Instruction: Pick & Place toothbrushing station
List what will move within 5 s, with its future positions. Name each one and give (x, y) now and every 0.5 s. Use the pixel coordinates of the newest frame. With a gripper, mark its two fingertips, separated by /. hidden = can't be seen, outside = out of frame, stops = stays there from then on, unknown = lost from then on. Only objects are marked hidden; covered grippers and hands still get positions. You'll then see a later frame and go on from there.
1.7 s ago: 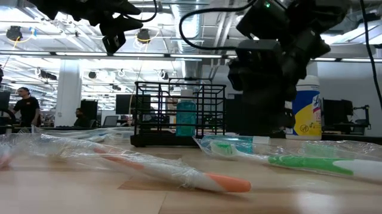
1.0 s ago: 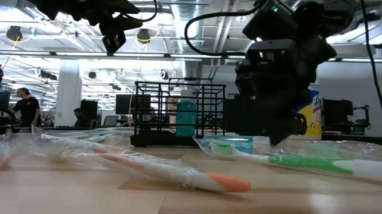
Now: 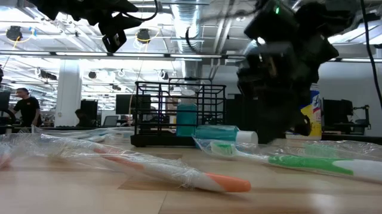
blue mouthwash bottle: (226, 137) (226, 140) (227, 143) (230, 144) (233, 144) (232, 142) (247, 119) (305, 166) (328, 184) stops
wrapped orange toothbrush: (149, 166) (149, 166) (149, 166) (149, 166) (149, 166) (149, 166) (149, 166) (61, 175) (25, 178) stops
wrapped green toothbrush: (301, 162) (301, 162) (301, 162) (301, 162) (301, 162) (301, 162) (301, 162) (245, 179) (222, 186) stops
robot's left gripper: (140, 23)/(137, 12) (143, 17)/(140, 6) (149, 18)/(147, 8) (148, 20)/(146, 10) (148, 25)/(146, 15) (150, 35)/(148, 25) (157, 21)/(155, 11) (159, 17)/(157, 10) (151, 15)/(146, 1) (198, 4)/outside outside
robot's right gripper: (259, 145)/(259, 145) (241, 98)/(241, 100) (247, 83)/(251, 102) (249, 121)/(249, 139) (259, 138)/(256, 153) (263, 149)/(262, 154) (271, 106)/(270, 113) (261, 11)/(261, 11) outside/(242, 9) (244, 5)/(241, 25) (267, 53)/(267, 63)

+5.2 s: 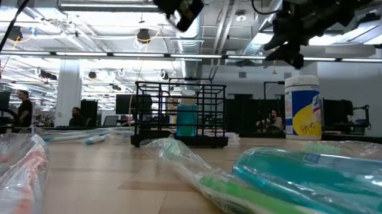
robot's left gripper: outside outside (255, 53)/(236, 32) (250, 81)/(236, 64) outside outside (132, 11)/(129, 5) (130, 2)/outside (131, 1)/outside (128, 10)/(125, 3) (125, 19)/(122, 12)
robot's right gripper: (263, 50)/(264, 59) (251, 52)/(253, 61) (250, 51)/(252, 60) (252, 48)/(253, 59) (302, 29)/(302, 45) outside outside outside outside outside outside

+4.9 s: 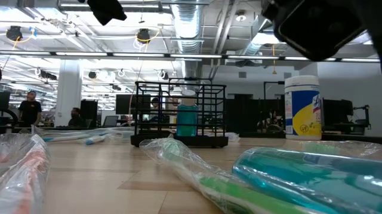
blue mouthwash bottle: (328, 184) (330, 181) (337, 181) (286, 181) (174, 103) hidden hidden hidden hidden hidden hidden
wrapped green toothbrush: (222, 186) (222, 186) (222, 186) (198, 187) (148, 190) (138, 190) stops
robot's left gripper: (125, 19)/(122, 12) (125, 19)/(122, 12) (125, 19)/(122, 12) (126, 20)/(122, 13) (127, 19)/(123, 12) (129, 18)/(127, 11) (134, 17)/(132, 12) outside outside outside outside
robot's right gripper: outside outside outside outside (153, 111)/(169, 125) outside outside outside outside outside outside

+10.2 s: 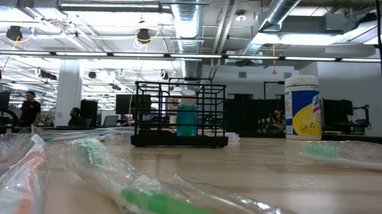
blue mouthwash bottle: hidden hidden hidden hidden hidden hidden hidden (167, 64) (173, 67) (177, 70) (170, 79)
robot's left gripper: outside outside outside outside (138, 6)/outside (134, 27)/(136, 21) (138, 41)/(141, 36) (138, 48)/(140, 44) (139, 47)/(141, 44) (138, 49)/(141, 46) (138, 51)/(141, 48)
robot's right gripper: outside outside outside outside outside (168, 3)/(170, 11) (169, 37)/(172, 44) (158, 51)/(161, 57) (161, 56)/(163, 61) (167, 49)/(170, 55) (159, 63)/(162, 68)

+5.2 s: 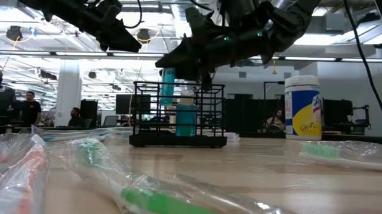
blue mouthwash bottle: (168, 82) (168, 100) (168, 114) stops
robot's left gripper: (138, 51)/(141, 48) (138, 51)/(141, 47) (138, 51)/(141, 48) (142, 41)/(142, 33) outside outside (155, 4)/outside (157, 4)/outside (156, 13)/(156, 2) (154, 4)/outside (154, 5)/outside
robot's right gripper: (157, 66)/(160, 71) (159, 71)/(161, 77) (153, 52)/(161, 70) outside outside (317, 50)/(316, 60) (302, 79)/(301, 90) (321, 114)/(321, 133) (298, 135)/(302, 153) (285, 85)/(289, 101) (289, 120)/(295, 133)

